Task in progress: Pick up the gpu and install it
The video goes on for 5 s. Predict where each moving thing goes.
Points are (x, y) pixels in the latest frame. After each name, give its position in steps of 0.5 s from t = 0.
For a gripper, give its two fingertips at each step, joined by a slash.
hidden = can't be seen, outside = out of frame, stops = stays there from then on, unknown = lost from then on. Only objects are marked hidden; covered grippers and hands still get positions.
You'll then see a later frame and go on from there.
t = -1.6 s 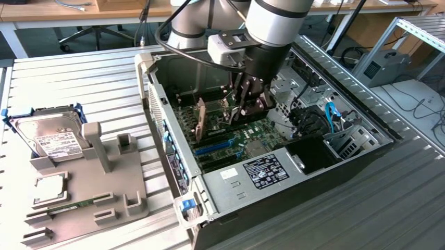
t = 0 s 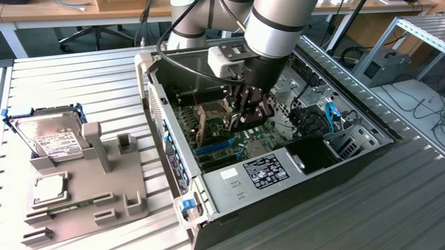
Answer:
black graphics card: (232, 123) (231, 124) (230, 126) (228, 127) (226, 128) (224, 127) (222, 126) (217, 127) (215, 128) (213, 130) (213, 132)
gripper: (236, 117)/(240, 123) (236, 120)/(239, 126) (234, 122)/(238, 128) (232, 123)/(235, 129) (230, 123)/(233, 129) (228, 122)/(232, 128) (225, 121)/(229, 127) (221, 123)/(224, 129) (218, 125)/(221, 131) (216, 127)/(220, 133) (215, 129)/(218, 135)

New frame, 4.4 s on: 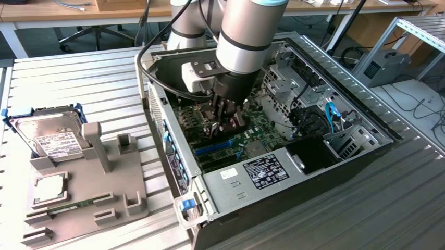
black graphics card: (213, 130) (213, 132) (212, 134) (212, 135) (212, 136) stops

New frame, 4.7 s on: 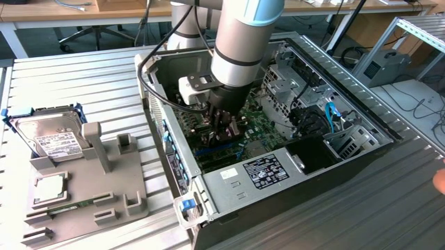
gripper: (214, 135)/(217, 141) (214, 135)/(217, 141) (214, 136)/(217, 141) (213, 136)/(216, 142) (213, 137)/(216, 143) (213, 137)/(216, 143) (212, 135)/(218, 145) (213, 133)/(218, 143) (213, 125)/(219, 135) (215, 123)/(219, 130) (223, 125)/(224, 125)

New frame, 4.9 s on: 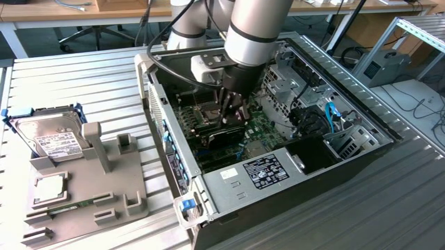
gripper: (222, 125)/(223, 125) (225, 124)/(225, 124) (225, 124)/(225, 124) (222, 125)/(222, 126) (216, 128)/(216, 128) (213, 131)/(213, 131) (212, 133)/(212, 133) (211, 133)/(211, 133) (212, 130)/(212, 131) (216, 128)/(216, 128) (222, 126)/(222, 126)

